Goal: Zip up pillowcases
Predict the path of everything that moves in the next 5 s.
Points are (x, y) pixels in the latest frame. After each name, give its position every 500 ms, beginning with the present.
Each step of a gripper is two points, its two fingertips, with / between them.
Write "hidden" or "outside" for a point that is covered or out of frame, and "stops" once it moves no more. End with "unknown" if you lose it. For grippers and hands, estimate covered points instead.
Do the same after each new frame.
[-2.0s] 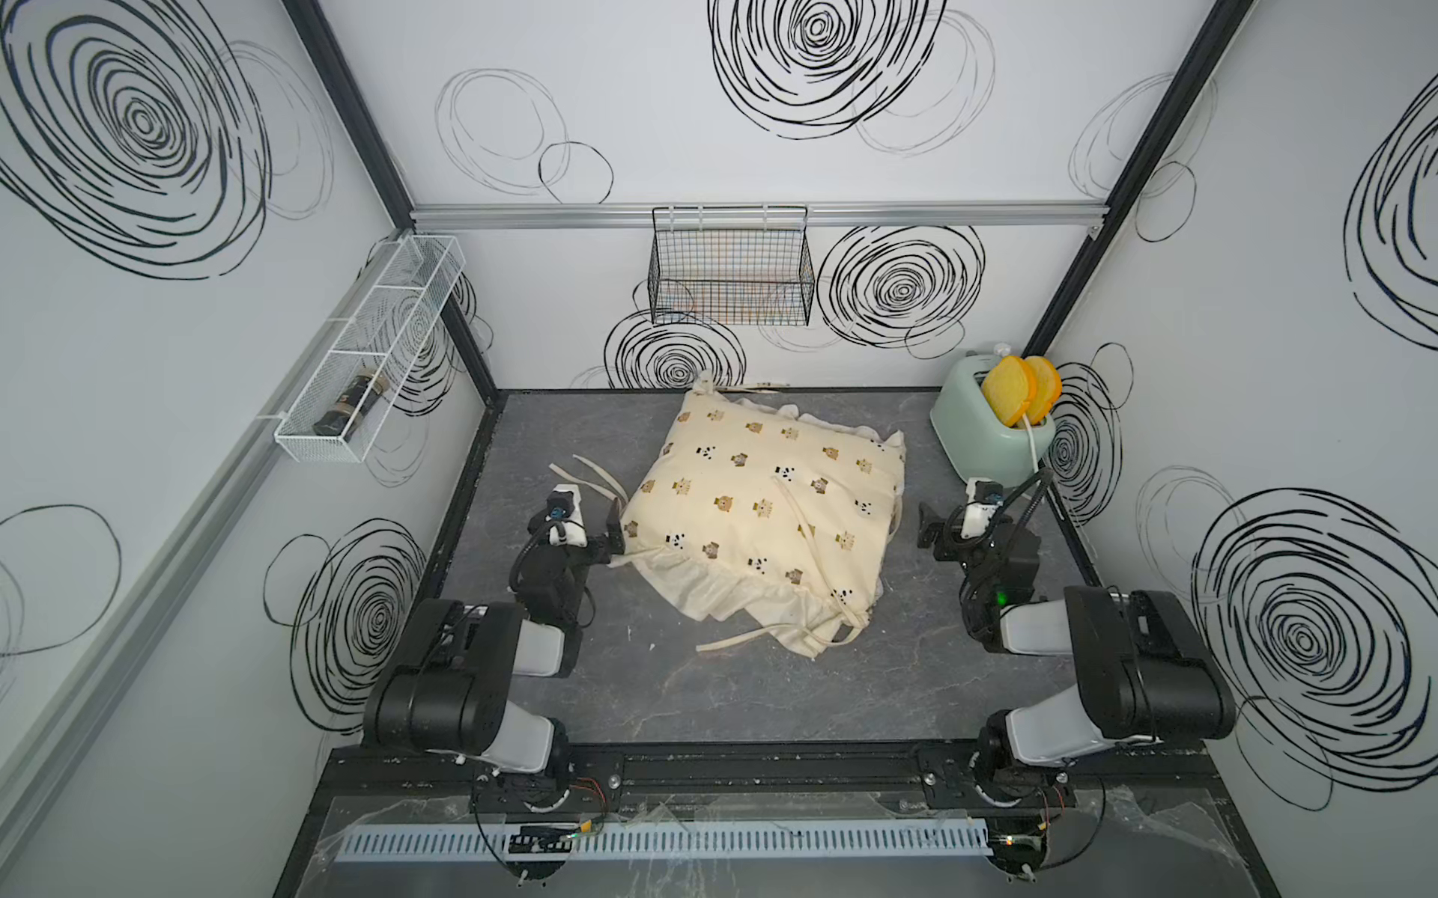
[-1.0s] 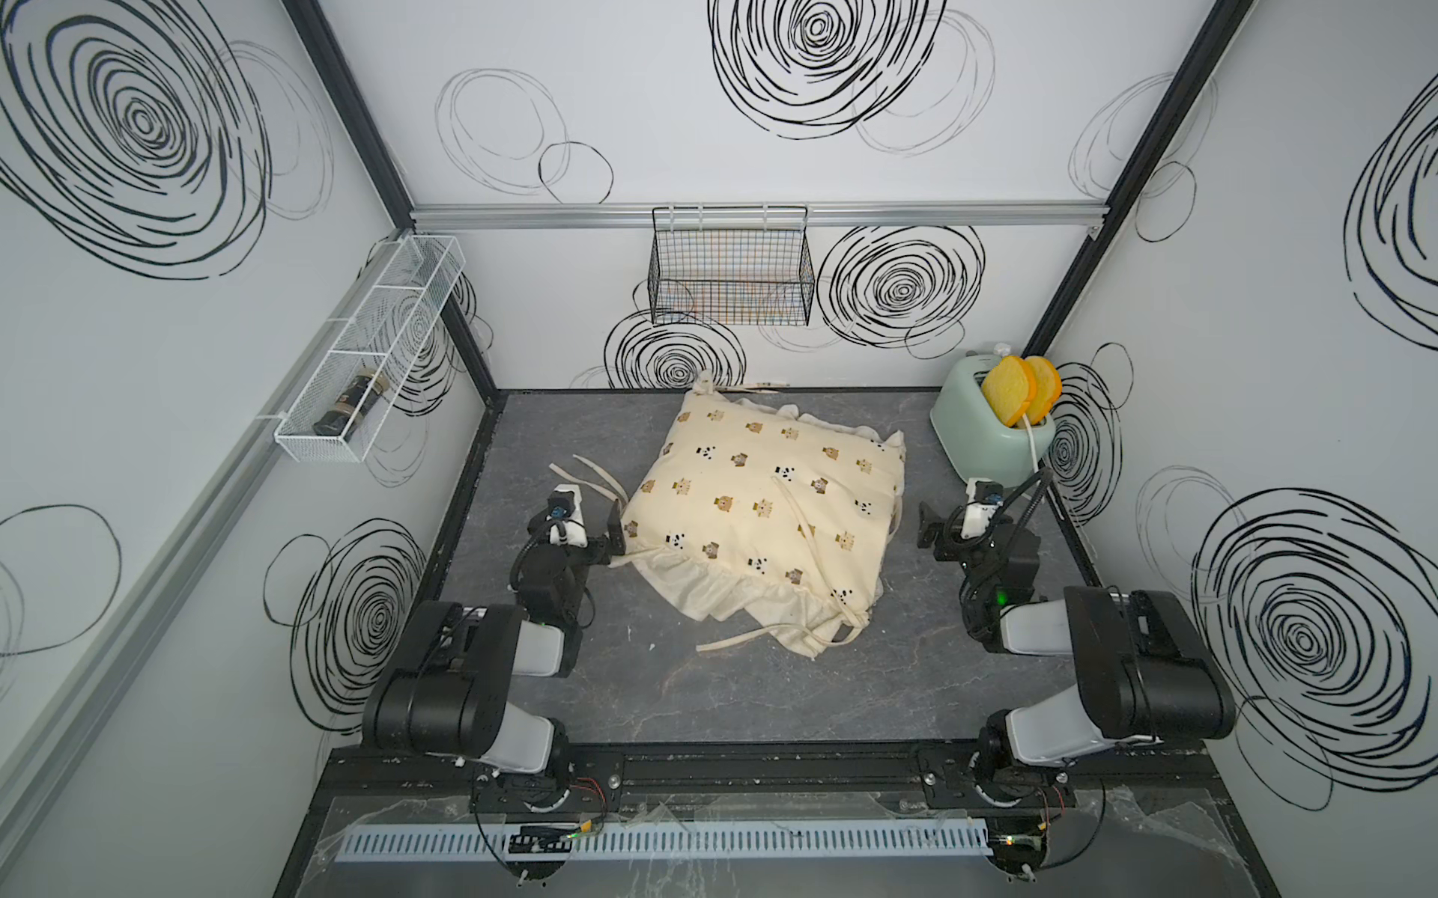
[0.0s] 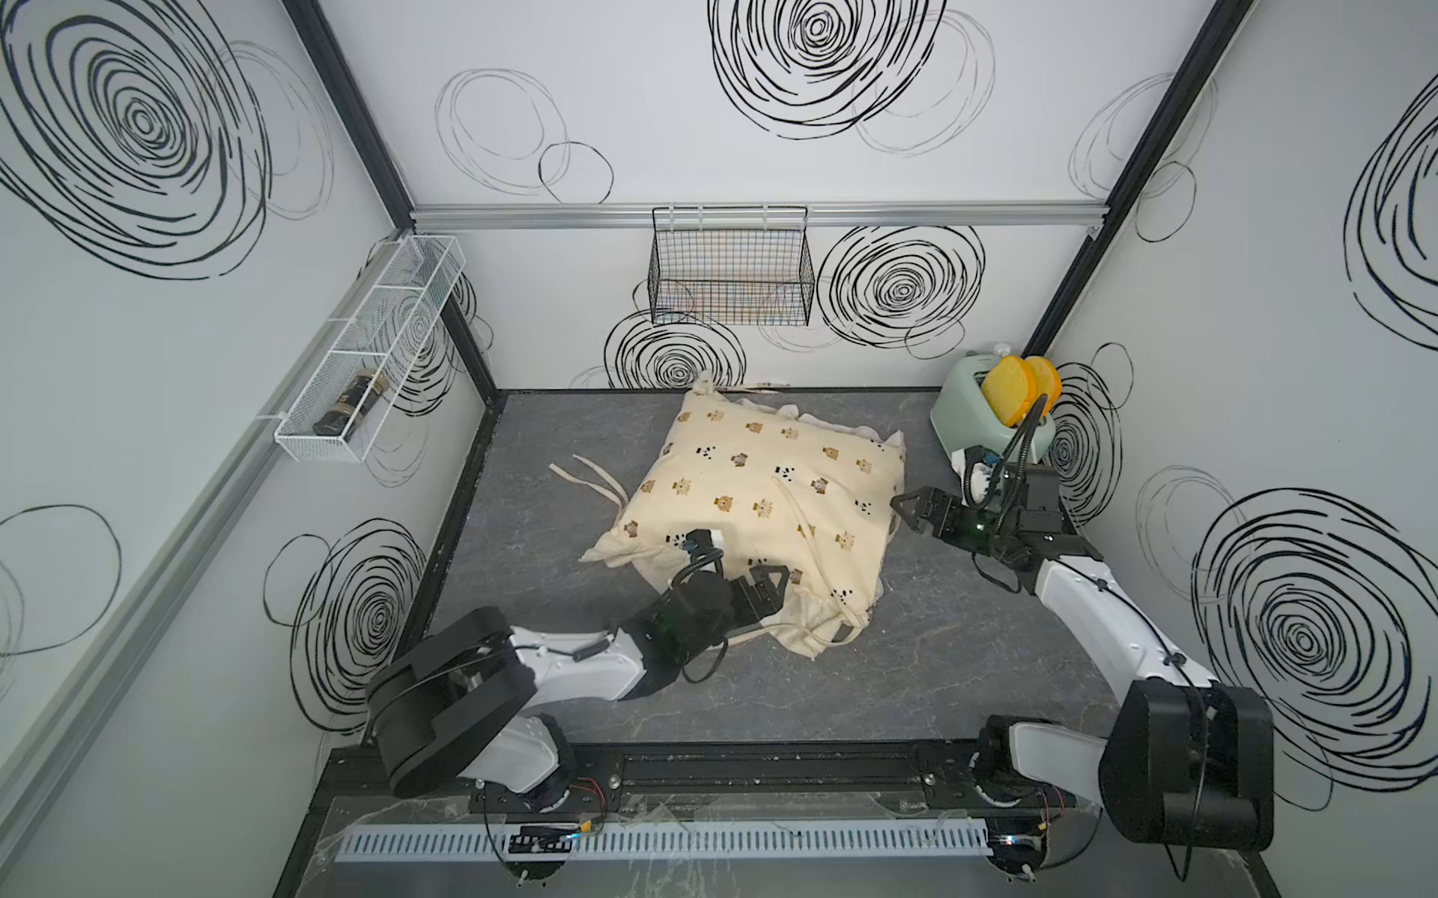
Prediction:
cream panda-print pillow: (757, 510) (752, 504) (733, 495) stops
robot's left gripper: (748, 585)/(787, 571) (772, 567)/(785, 556) (713, 544)/(725, 531) (698, 610)/(728, 585) (744, 617)/(759, 584) (754, 597)/(757, 588) (759, 575)/(760, 573) stops
robot's right gripper: (893, 501)/(928, 515) (901, 511)/(935, 527) (852, 563)/(880, 571) (841, 568)/(869, 575) (839, 575)/(867, 580) (831, 590)/(856, 590) (808, 613)/(814, 611) (797, 610)/(808, 603) (789, 604)/(801, 597) (784, 600)/(793, 594) (787, 591)/(788, 591)

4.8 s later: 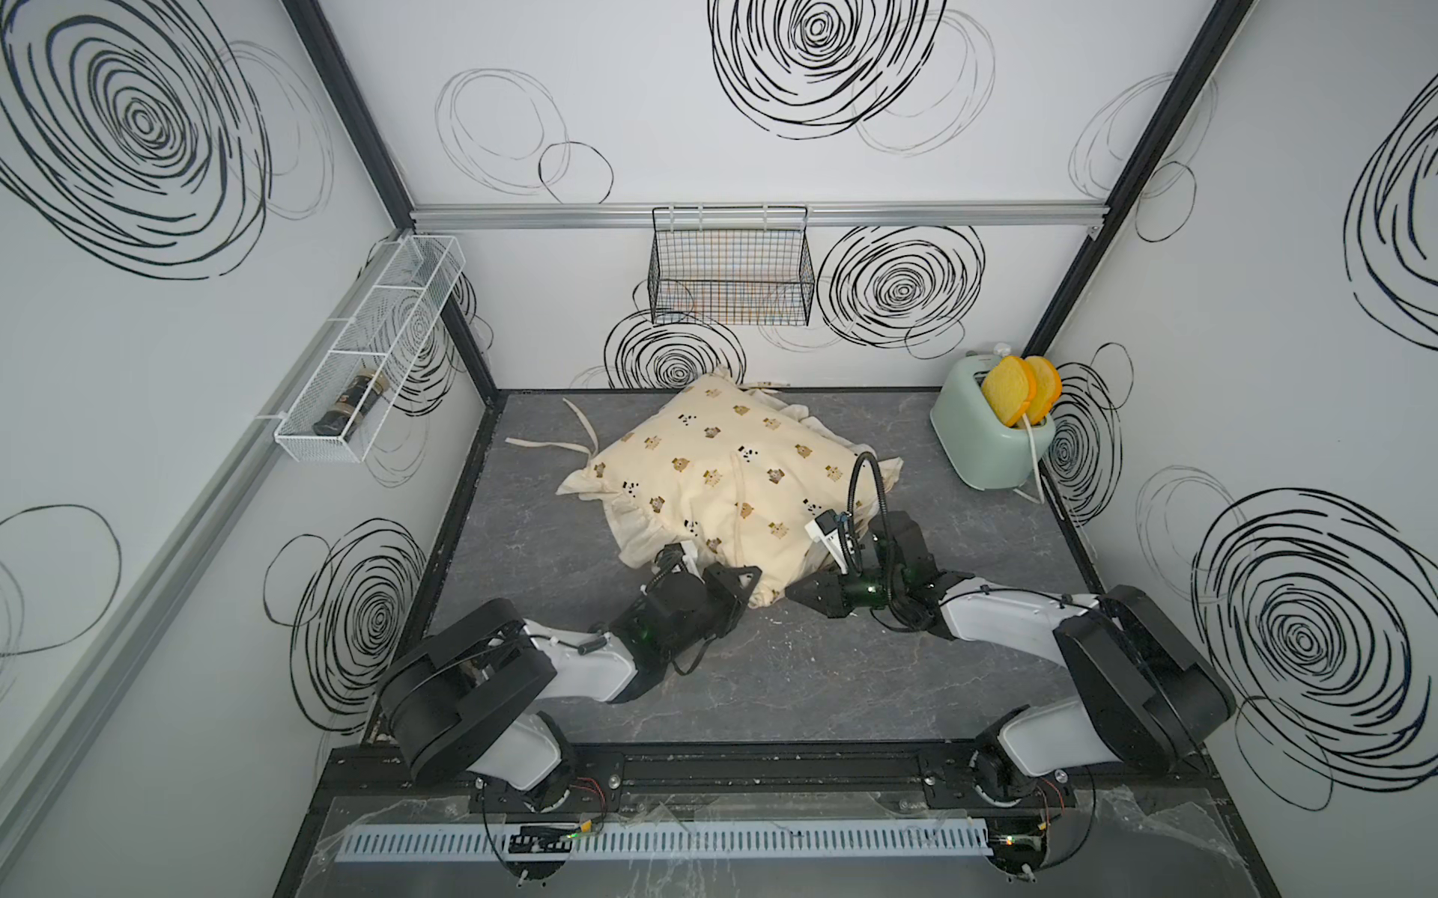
robot's left gripper: (759, 575)/(760, 572) (759, 574)/(760, 572) (753, 577)/(754, 575) (725, 583)/(726, 581) (724, 584)/(725, 582) (735, 578)/(736, 576) (735, 579)/(736, 577) (735, 579)/(736, 577) (731, 582)/(733, 579) (717, 596)/(730, 576) (712, 548)/(755, 558)
robot's right gripper: (786, 592)/(788, 591) (790, 590)/(791, 589) (804, 585)/(805, 584) (813, 582)/(814, 582) (790, 610)/(798, 605) (775, 618)/(786, 613) (768, 604)/(776, 601) (770, 601)/(771, 601) (777, 598)/(778, 597) (786, 592)/(787, 591) (782, 564)/(783, 564)

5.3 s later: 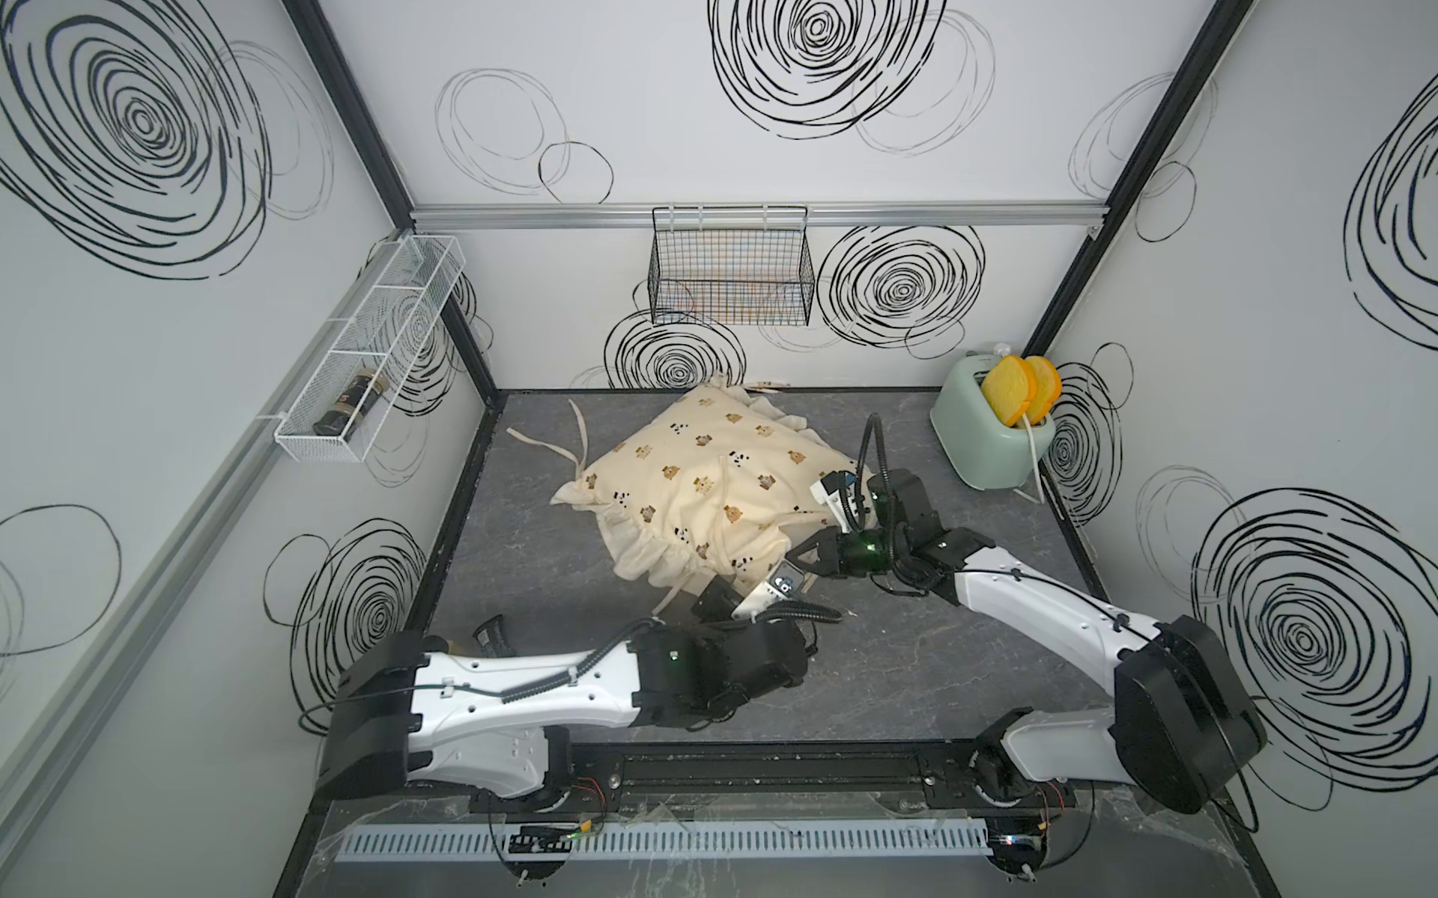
robot's left gripper: (734, 577)/(787, 616) (730, 553)/(783, 589) (738, 557)/(776, 588) (757, 567)/(760, 569) (744, 568)/(745, 569) (703, 561)/(705, 562) (662, 553)/(663, 554) (651, 555)/(652, 555) (669, 559)/(670, 559) (704, 586)/(742, 592) (601, 517)/(662, 506)
robot's right gripper: (786, 559)/(787, 559) (789, 563)/(790, 563) (787, 565)/(789, 565) (784, 565)/(785, 565) (785, 567)/(786, 567) (803, 564)/(804, 565) (841, 551)/(842, 551) (875, 546)/(876, 547) (874, 545)/(875, 546) (861, 516)/(894, 528) (905, 501)/(956, 505)

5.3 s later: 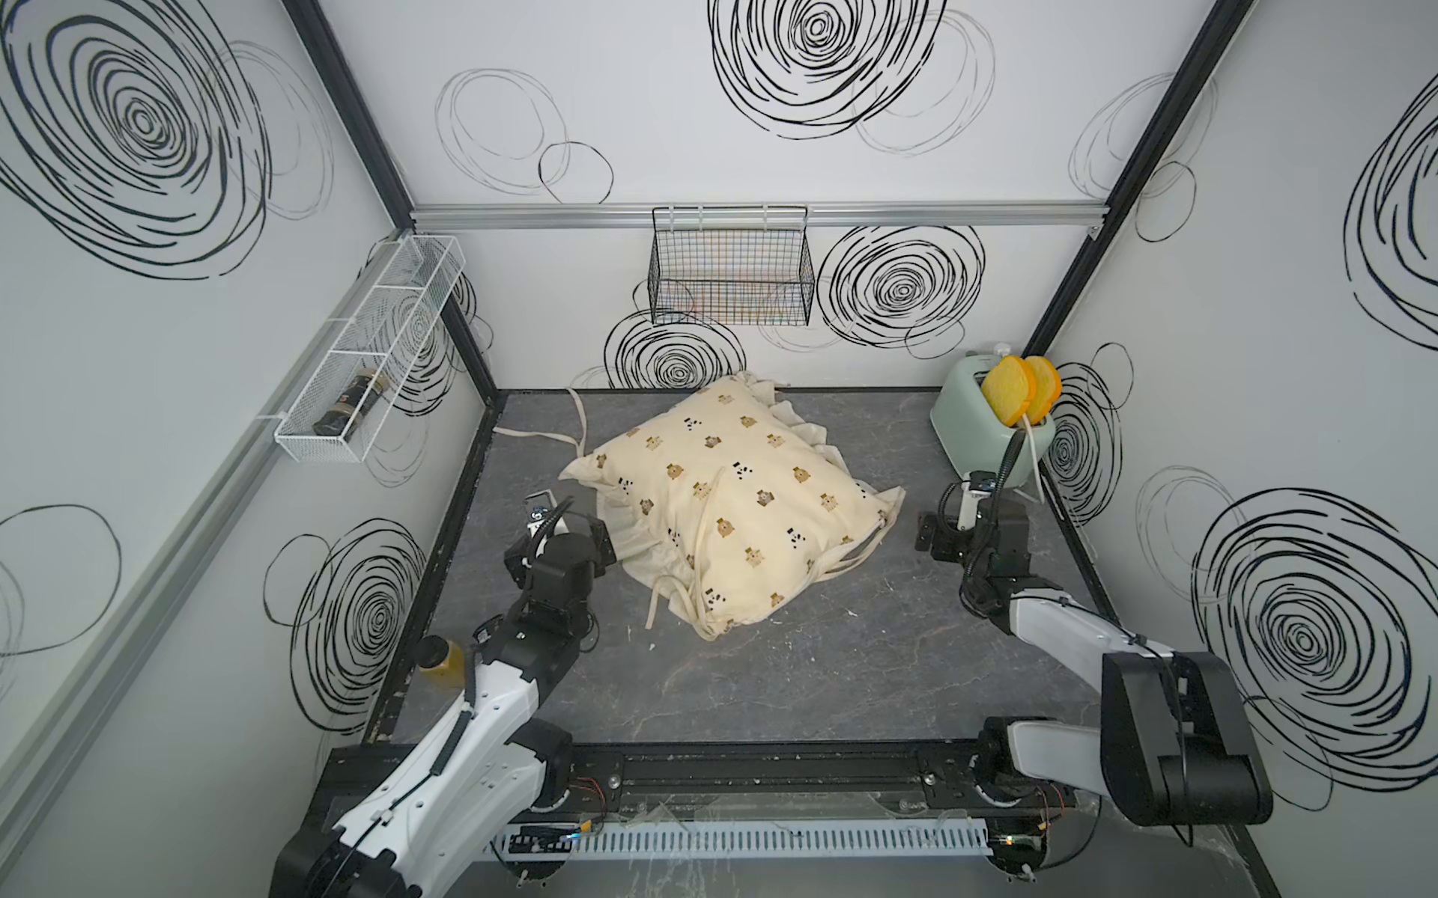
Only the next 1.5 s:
robot's left gripper: (531, 536)/(590, 517) (523, 543)/(582, 526) (544, 512)/(599, 503) (547, 510)/(603, 503)

